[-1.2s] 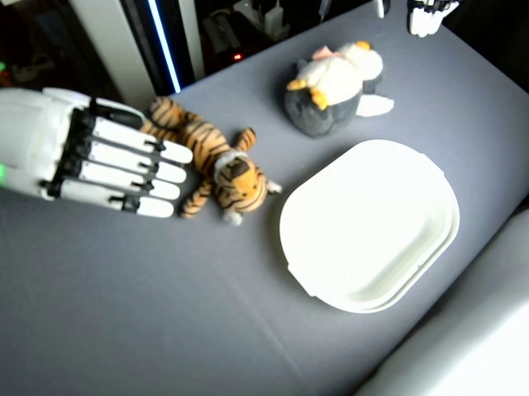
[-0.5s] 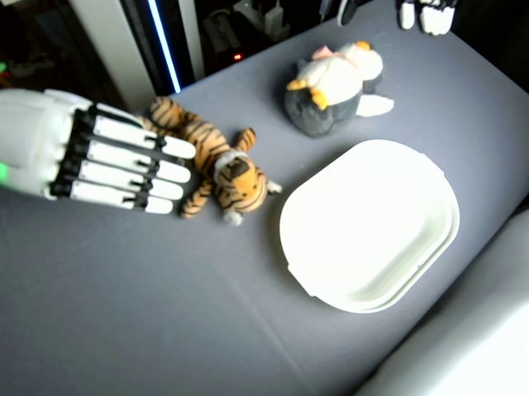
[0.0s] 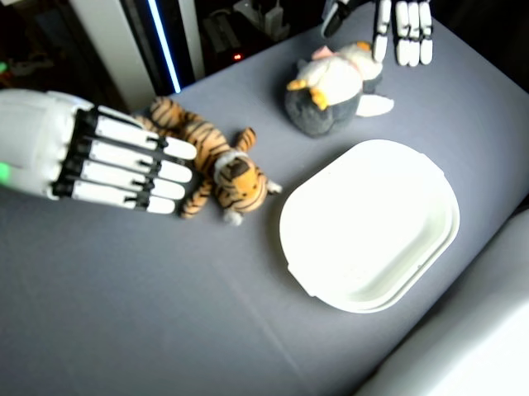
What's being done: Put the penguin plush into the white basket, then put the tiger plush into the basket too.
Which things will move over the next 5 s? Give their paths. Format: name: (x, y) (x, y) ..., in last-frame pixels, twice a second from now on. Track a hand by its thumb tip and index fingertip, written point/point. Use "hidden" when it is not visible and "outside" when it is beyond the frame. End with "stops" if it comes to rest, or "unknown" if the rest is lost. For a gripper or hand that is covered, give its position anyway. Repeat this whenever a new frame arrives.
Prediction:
penguin plush: (336, 88) (339, 89) (344, 85) (367, 106) (394, 133) (422, 160) stops
striped tiger plush: (210, 159) (210, 159) (210, 159) (210, 159) (210, 159) (210, 159) (210, 159) (210, 159) (210, 159) (212, 160) (228, 155)
left robot hand: (146, 130)/(195, 152) (146, 131)/(194, 153) (147, 133)/(195, 155) (148, 134)/(196, 157) (149, 136)/(197, 158) (150, 138)/(198, 158) (161, 132)/(207, 145) (172, 126)/(216, 132) (184, 120)/(225, 119) (194, 130)/(229, 141) (209, 122)/(248, 126)
right robot hand: (325, 35)/(378, 60) (330, 50)/(365, 101) (344, 47)/(370, 89) (365, 66)/(396, 107) (387, 91)/(427, 133) (410, 116)/(459, 158) (390, 87)/(448, 109) (370, 58)/(438, 59) (350, 30)/(427, 10) (350, 29)/(426, 11) (352, 31)/(425, 14)

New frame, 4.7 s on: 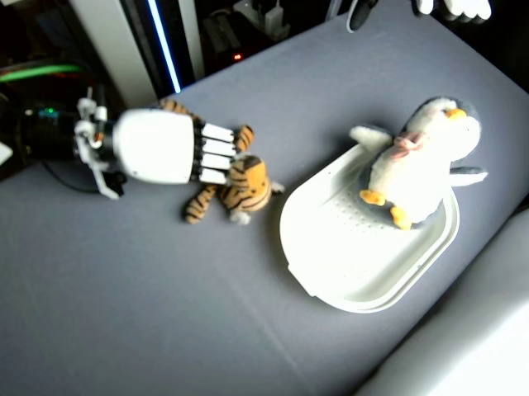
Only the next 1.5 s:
striped tiger plush: (214, 162) (238, 150) (275, 165) (331, 219)
left robot hand: (198, 132)/(233, 143) (217, 116)/(257, 115) (254, 126)/(297, 123) (317, 173)/(359, 183)
right robot hand: (350, 31)/(424, 13) (353, 31)/(425, 14) (354, 33)/(426, 19) (353, 36)/(427, 28)

